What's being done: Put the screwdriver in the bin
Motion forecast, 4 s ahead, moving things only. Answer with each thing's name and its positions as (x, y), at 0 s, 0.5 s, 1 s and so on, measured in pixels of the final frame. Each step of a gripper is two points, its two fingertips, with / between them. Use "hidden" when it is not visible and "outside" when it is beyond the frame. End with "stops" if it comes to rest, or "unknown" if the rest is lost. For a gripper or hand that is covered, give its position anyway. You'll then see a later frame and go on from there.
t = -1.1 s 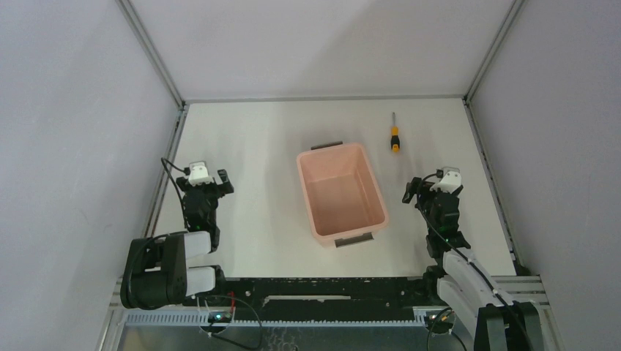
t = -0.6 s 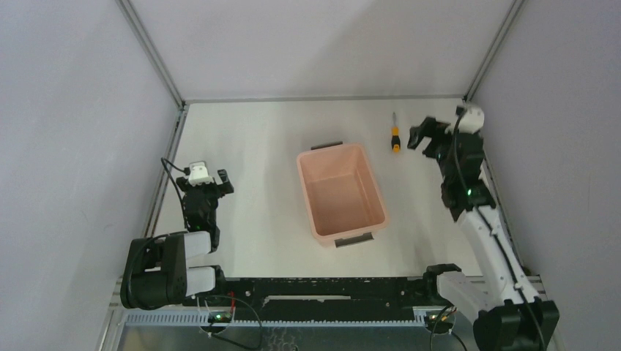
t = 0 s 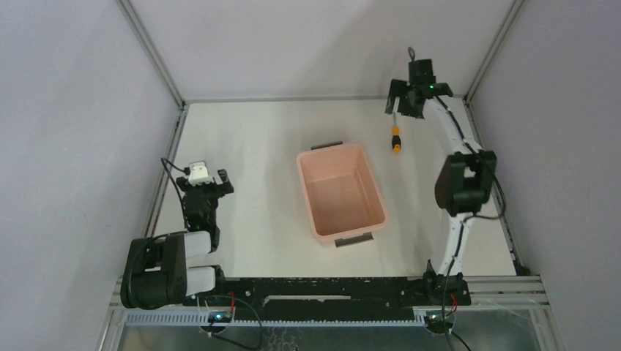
yellow and black screwdriver: (395, 135) (397, 133) (400, 129) (396, 105) (351, 137) (344, 196) (342, 206) stops
right gripper: (388, 112)/(420, 117) (388, 130)/(410, 133) (397, 136)/(406, 137) (393, 117)/(402, 118) (349, 155)/(358, 154) (341, 210)/(351, 209) (337, 209)/(354, 207) (352, 170)/(391, 172) (419, 143)/(454, 155)

